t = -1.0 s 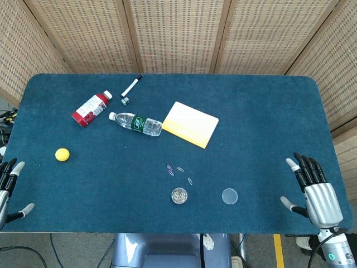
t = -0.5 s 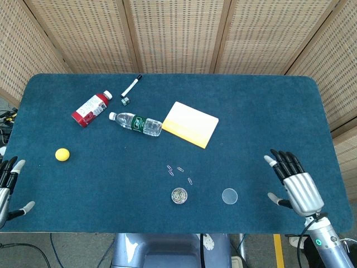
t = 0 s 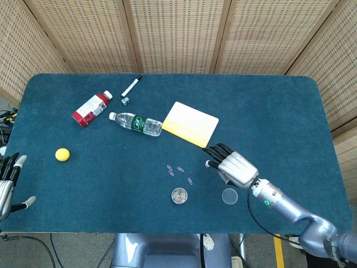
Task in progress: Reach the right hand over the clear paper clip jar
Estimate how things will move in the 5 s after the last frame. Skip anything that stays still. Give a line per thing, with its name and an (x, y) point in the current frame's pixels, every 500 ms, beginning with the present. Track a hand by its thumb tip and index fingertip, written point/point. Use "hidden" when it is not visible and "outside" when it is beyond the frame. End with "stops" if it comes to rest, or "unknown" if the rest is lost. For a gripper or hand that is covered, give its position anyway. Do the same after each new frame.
paper clip: (190, 181) (190, 181) hidden hidden hidden (219, 167) (219, 167) (219, 167) (219, 167) (219, 167) hidden
left robot hand: (36, 197)/(26, 156) (37, 195)/(29, 155) (38, 196)/(30, 155) (38, 196)/(31, 155) (40, 197)/(32, 156) stops
right robot hand: (219, 172)/(206, 165) (189, 177)/(184, 174) (191, 184)/(183, 181) (192, 184)/(187, 182) (216, 168)/(213, 164) (221, 166)/(215, 159) (221, 169)/(214, 161) (219, 170)/(212, 163) (219, 170)/(213, 163) (219, 170)/(214, 164) (216, 166)/(214, 164)

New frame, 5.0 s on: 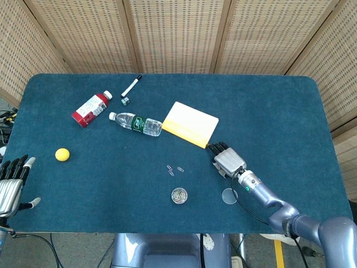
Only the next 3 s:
right robot hand: (216, 166)/(214, 164) (208, 169)/(205, 165) (184, 189)/(180, 186) (173, 192)/(170, 189) (171, 194)/(167, 190) (171, 195)/(167, 190) (176, 188)/(171, 184)

